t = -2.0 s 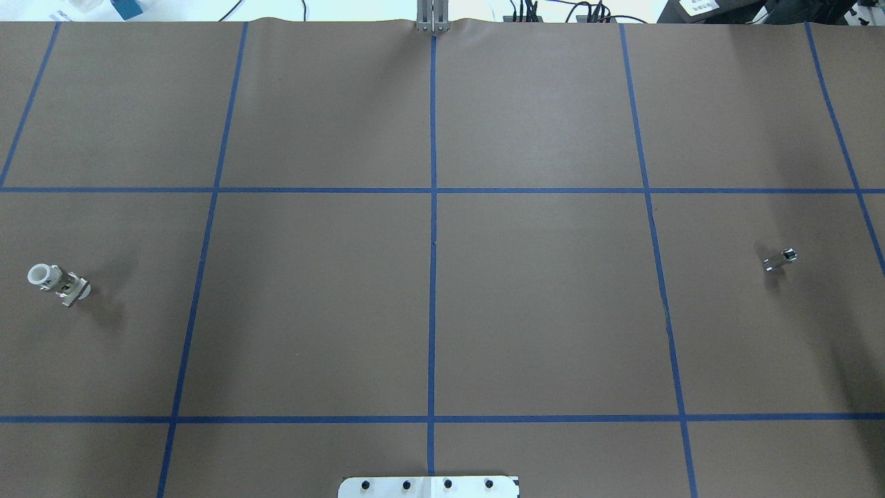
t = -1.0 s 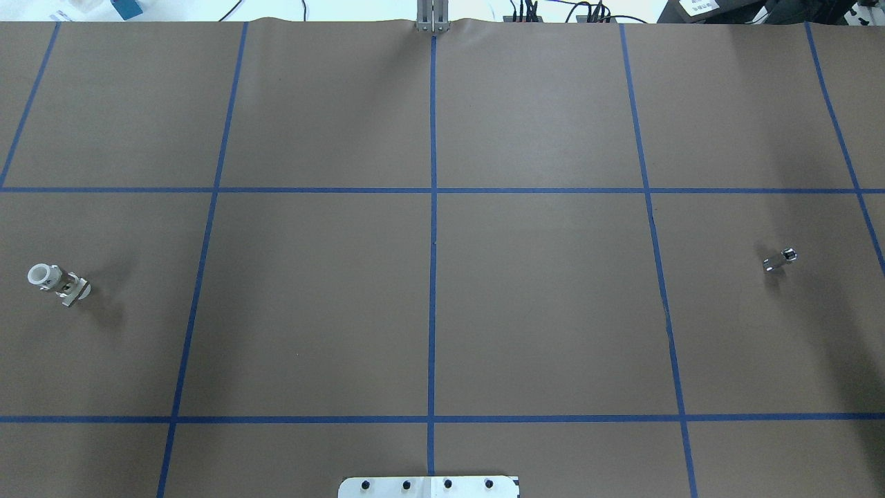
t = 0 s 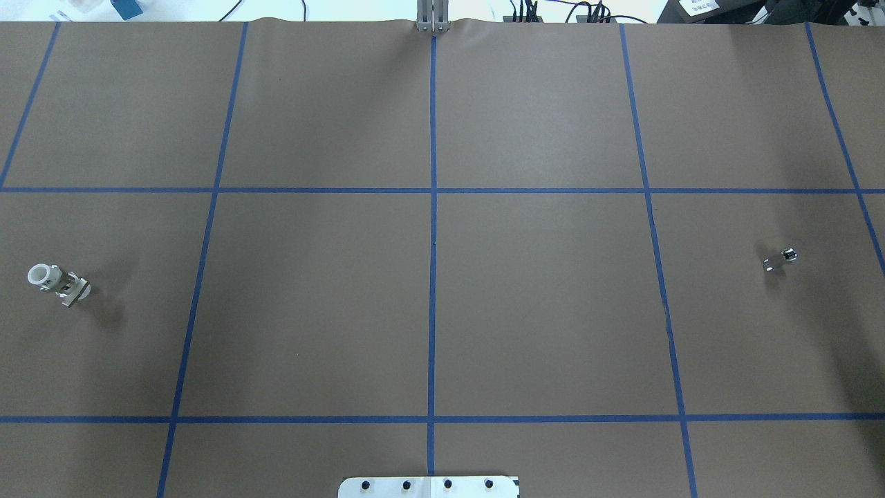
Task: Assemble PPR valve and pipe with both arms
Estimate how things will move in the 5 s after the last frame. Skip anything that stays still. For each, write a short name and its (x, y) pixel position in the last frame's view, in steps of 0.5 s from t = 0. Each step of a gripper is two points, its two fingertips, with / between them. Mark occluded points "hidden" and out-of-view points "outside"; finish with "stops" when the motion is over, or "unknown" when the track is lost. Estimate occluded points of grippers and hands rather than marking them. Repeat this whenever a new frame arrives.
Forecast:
white PPR valve: (59, 284) (59, 284) (59, 284) (59, 284) (59, 284) (59, 284) (59, 284) (63, 282) (76, 274) (142, 234) (293, 214)
robot's left gripper: outside outside outside/(34, 274) (0, 270)/(52, 280) (7, 271)/(57, 282) (15, 268)/(64, 278) (23, 267)/(69, 277) (40, 272)/(62, 276) (55, 259)/(76, 263) (112, 218)/(135, 219) (264, 202)/(287, 201)
robot's right gripper: outside outside outside outside outside outside outside outside outside outside (884, 250)/outside

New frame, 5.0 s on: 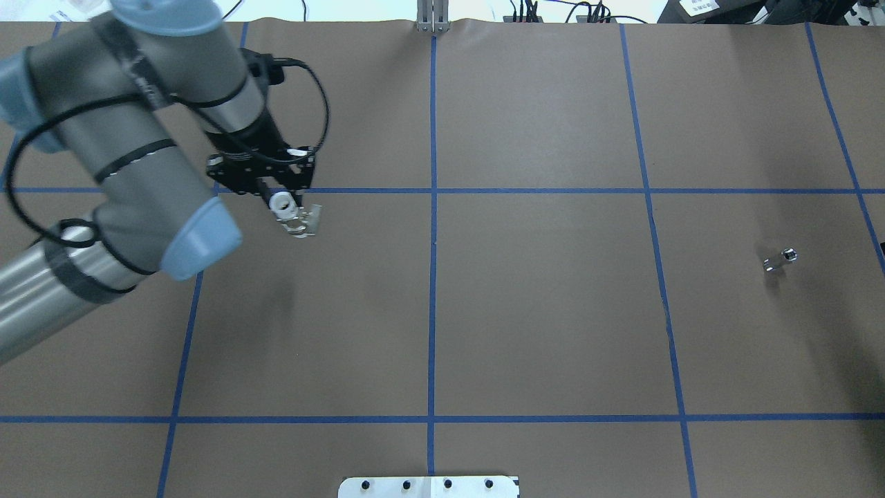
white PPR valve: (293, 214) (394, 207) (438, 203) (441, 211) stops
robot's left gripper: (264, 202)/(287, 201) (378, 196)/(399, 193) (419, 194)/(440, 191) (424, 204)/(445, 201) (427, 208)/(447, 205) (425, 209)/(446, 205) (409, 204)/(453, 196) (298, 222)/(346, 218) (167, 226)/(216, 231) (143, 227)/(193, 233) (142, 228)/(192, 234)
robot's right gripper: (884, 250)/outside (880, 252)/outside (876, 253)/outside (874, 255)/outside (870, 257)/outside (868, 259)/outside (862, 262)/outside (822, 264)/(869, 248) (760, 265)/(805, 253) (758, 271)/(799, 257) (762, 269)/(788, 259)

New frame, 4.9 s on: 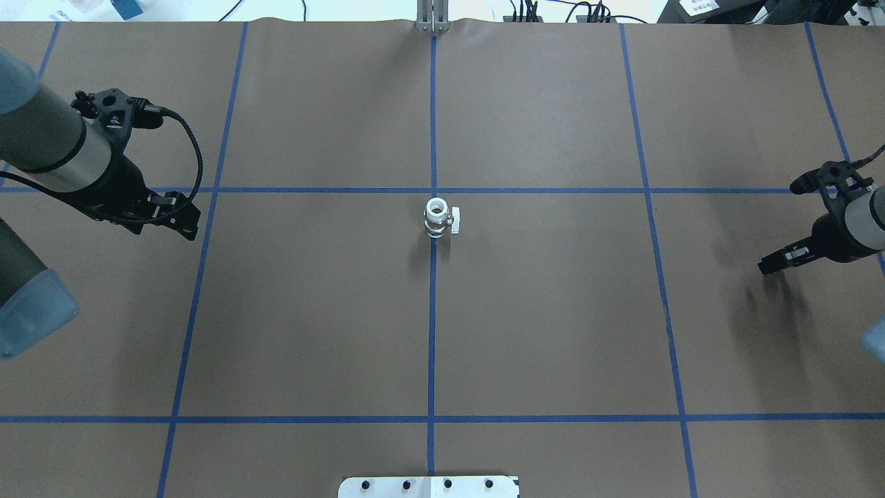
small chrome pipe fitting: hidden (780, 259) (781, 255) (770, 235) (684, 200) (542, 198) (462, 199) (441, 196) stops
robot's left gripper: (143, 228)/(192, 234) (142, 228)/(192, 234) (142, 228)/(192, 234) (141, 228)/(191, 234) (97, 227)/(147, 238) (32, 224)/(89, 237) (7, 222)/(67, 233) outside/(57, 238) stops
robot's right gripper: (760, 270)/(792, 259) (768, 266)/(791, 257) (777, 259)/(789, 254) (769, 243)/(782, 239) (672, 192)/(688, 191) (527, 198)/(543, 200) (454, 200)/(470, 202) (430, 195)/(446, 198) stops

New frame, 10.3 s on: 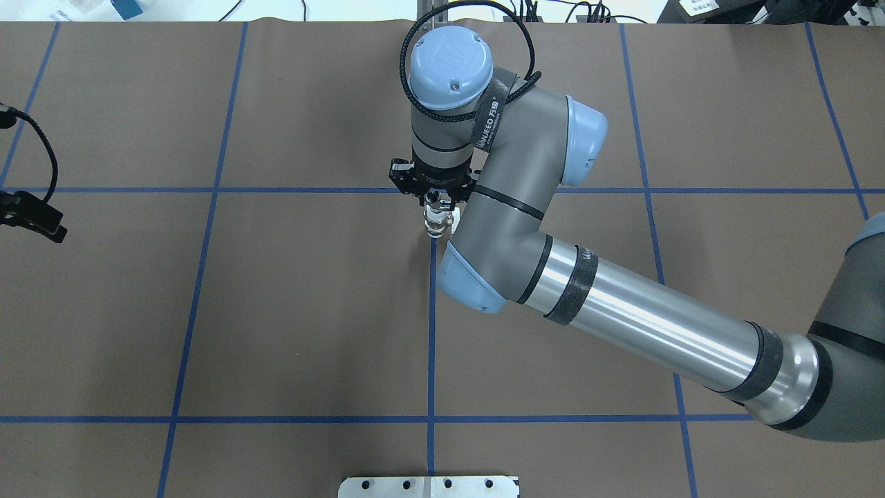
robot's left gripper: outside/(59, 237) outside/(59, 237) outside/(59, 235) outside/(36, 229) outside outside outside outside outside outside outside
robot's right gripper: (423, 202)/(450, 206) (417, 196)/(449, 200) (475, 177)/(512, 184) (628, 179)/(687, 181) (818, 182)/(876, 173) outside outside outside outside outside outside

